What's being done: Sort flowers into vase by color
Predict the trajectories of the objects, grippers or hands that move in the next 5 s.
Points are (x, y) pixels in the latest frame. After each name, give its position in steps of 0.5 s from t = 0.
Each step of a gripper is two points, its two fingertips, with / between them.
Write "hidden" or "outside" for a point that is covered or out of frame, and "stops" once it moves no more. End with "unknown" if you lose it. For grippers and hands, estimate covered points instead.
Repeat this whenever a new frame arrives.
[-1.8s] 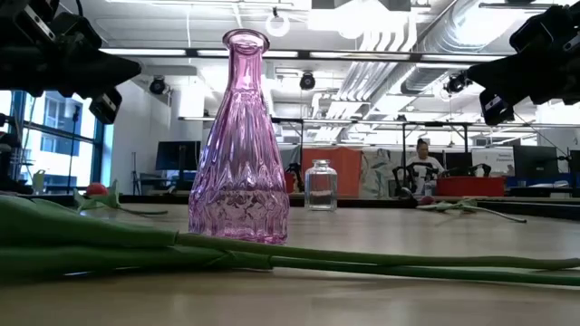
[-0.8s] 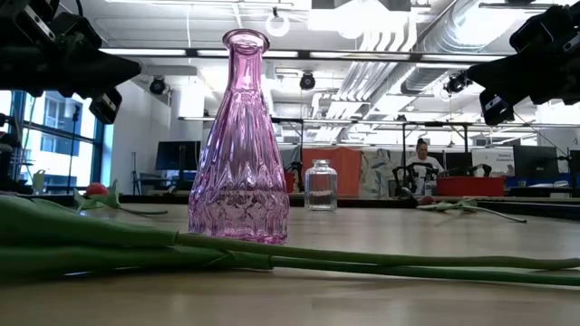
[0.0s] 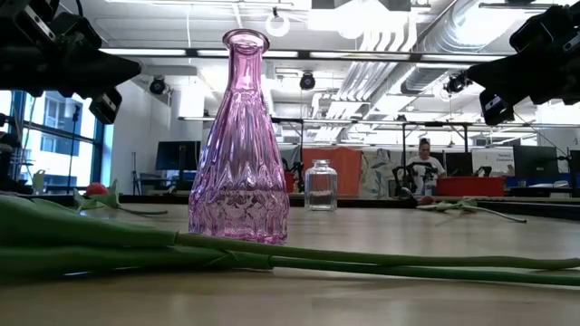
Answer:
red tulip: (471, 207) (471, 207) (471, 207) (471, 207) (471, 207) (471, 207) (471, 207) (473, 209) (474, 208) (460, 187) (395, 103)
robot's right gripper: (469, 75)/(469, 75) (469, 75)/(469, 75) (469, 75)/(469, 75) outside (429, 35)/(429, 35) (431, 146)/(431, 146) (451, 187)/(466, 192) (457, 197)/(472, 200) (463, 209)/(479, 212) (459, 196)/(460, 196) (385, 94)/(385, 94)

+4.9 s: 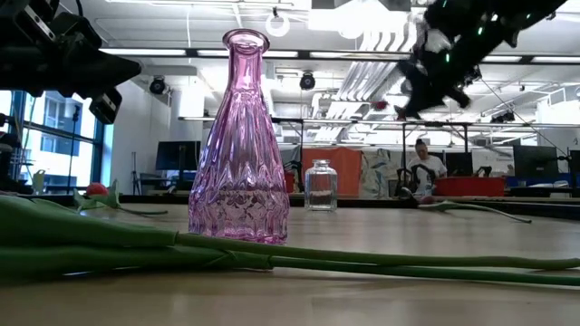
red tulip: (404, 114) (356, 58) (312, 49) (330, 73) (325, 81) (319, 78) (317, 101) (317, 114) stops
robot's right gripper: (400, 115)/(401, 115) (342, 52)/(342, 52) (309, 37)/(309, 37) (328, 61)/(328, 61) (322, 70)/(322, 70) (313, 65)/(313, 66) (312, 74)/(314, 83) (334, 82)/(339, 96) (368, 67)/(366, 92) (437, 9)/(417, 56) outside/(427, 0)

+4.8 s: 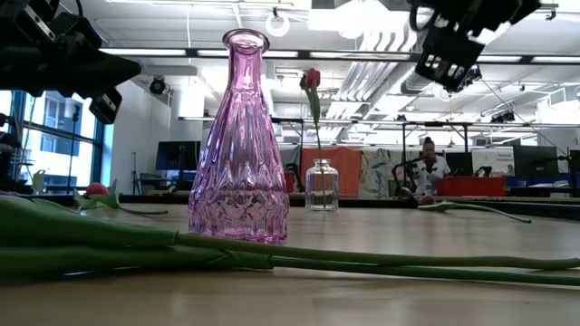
pink ribbed glass vase: (240, 154) (240, 154) (240, 154) (239, 154) (235, 154) (231, 154) (225, 154) (211, 155) (197, 156) stops
red tulip: (168, 235) (168, 235) (168, 235) (168, 235) (168, 235) (165, 235) (147, 226) (113, 153) (240, 51) (378, 18) (375, 7)
tulip with long green stem: (181, 261) (181, 261) (181, 261) (181, 261) (181, 261) (181, 260) (173, 254) (165, 252) stops
robot's right gripper: outside/(437, 41) outside outside (271, 145)/(245, 180) (247, 250)/(241, 236) (242, 245)/(236, 232) (234, 262)/(232, 252) (212, 204)/(212, 203) (230, 29)/(230, 29) outside (418, 15)/(418, 15)

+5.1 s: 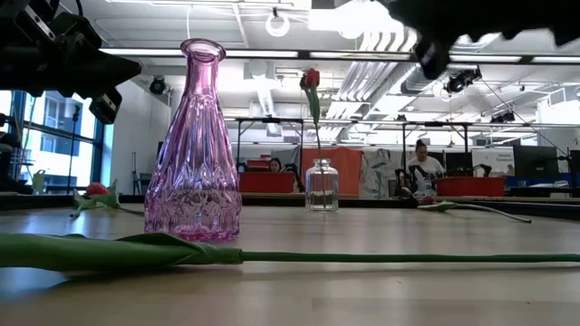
red tulip: (377, 4) (349, 38) (309, 54) (305, 71) (303, 81) (301, 89) (293, 106) (287, 120) stops
robot's left gripper: (140, 70)/(140, 70) (140, 70)/(140, 70) (140, 70)/(140, 70) (140, 70)/(140, 70) (140, 70)/(140, 70) (140, 70)/(140, 70) (140, 70)/(140, 70) (140, 70)/(140, 70) (140, 70)/(140, 70) (143, 66)/(143, 66) (142, 19)/(142, 19)
robot's right gripper: (388, 11)/(388, 11) (344, 36)/(344, 36) (308, 66)/(308, 66) (307, 83)/(307, 83) (306, 81)/(306, 81) (302, 97)/(302, 97) (296, 106)/(300, 115) (301, 96)/(306, 108) (359, 53)/(347, 82) (475, 8)/(440, 72) (381, 12)/(387, 68)

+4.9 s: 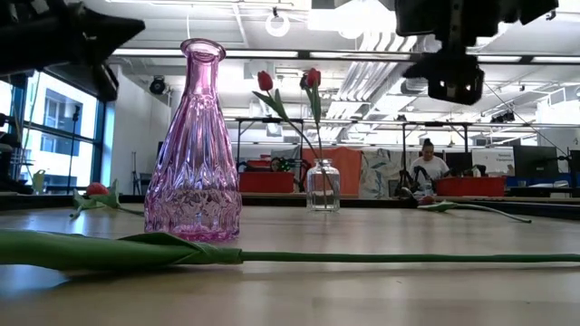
red tulip: (111, 200) (111, 200) (111, 200) (111, 200) (113, 200) (124, 194) (192, 124) (274, 37) (318, 35) (315, 50) (313, 60)
purple tulip: (89, 203) (89, 203) (89, 203) (89, 203) (89, 203) (99, 200) stops
robot's left gripper: (144, 26)/(144, 26) outside (141, 89)/(157, 81) (108, 172)/(132, 165) (117, 203)/(140, 196) (126, 205)/(128, 205) (205, 88)/(205, 88) (268, 16)/(268, 16) (314, 27)/(314, 27) (315, 48)/(315, 48) (314, 62)/(314, 62)
robot's right gripper: (400, 17)/(403, 75) (351, 40)/(359, 83) (358, 47)/(360, 89) (377, 70)/(376, 108) (376, 72)/(375, 109) (371, 78)/(372, 112) outside/(349, 23) outside outside stops

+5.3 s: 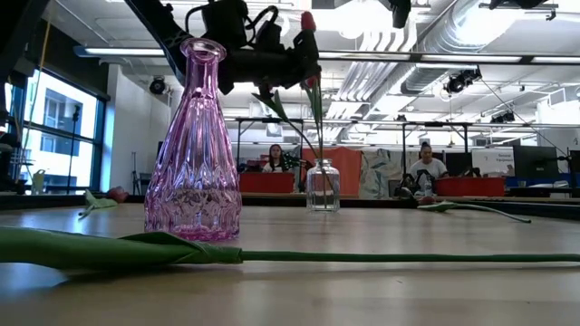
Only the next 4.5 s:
red tulip: (314, 65) (317, 96) (306, 114) (301, 117) stops
purple tulip: (455, 206) (455, 206) (455, 206) (455, 206) (455, 206) (442, 199) (428, 165) (424, 110) hidden (235, 11)
robot's left gripper: (314, 65)/(314, 65) (315, 82)/(320, 78) (276, 82)/(288, 76) (216, 93)/(229, 74) (223, 89)/(235, 62) (229, 66)/(237, 34) outside outside outside outside
robot's right gripper: outside outside outside (391, 104)/(411, 122) (438, 189)/(462, 191) (436, 215)/(457, 215) (437, 174)/(438, 175) (421, 70)/(421, 70) outside outside

